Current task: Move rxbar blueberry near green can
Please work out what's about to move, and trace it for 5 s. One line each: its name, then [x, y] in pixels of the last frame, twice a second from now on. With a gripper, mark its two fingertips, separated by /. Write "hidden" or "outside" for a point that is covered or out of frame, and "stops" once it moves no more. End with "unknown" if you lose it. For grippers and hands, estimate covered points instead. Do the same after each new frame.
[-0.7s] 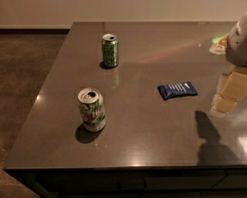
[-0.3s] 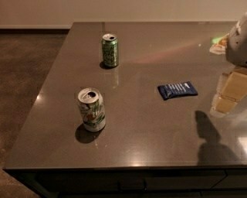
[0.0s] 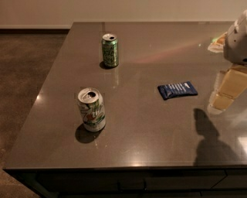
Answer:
blue rxbar blueberry snack bar: [178, 90] [178, 90] [178, 90] [178, 90] [178, 90] [178, 91] [178, 92] [176, 90] [169, 81] [159, 72] [146, 67]
robot gripper: [213, 111]/[210, 49] [202, 101]/[198, 49] [193, 97]/[189, 53] [187, 97]/[182, 60] [183, 101]/[178, 68] [179, 101]/[175, 76] [177, 98]/[174, 82] [175, 94]/[172, 82] [167, 85]/[165, 74] [156, 77]/[156, 66] [143, 71]/[143, 61]

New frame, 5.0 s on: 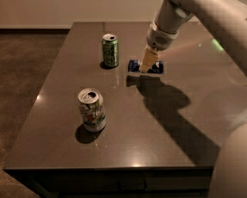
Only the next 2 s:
blue rxbar blueberry snack bar: [146, 67] [138, 65] [136, 63] [138, 64] [140, 70]
robot gripper: [143, 71]/[143, 61] [135, 69]/[136, 60] [133, 67]/[134, 58] [133, 68]/[135, 56] [131, 74]/[136, 53]

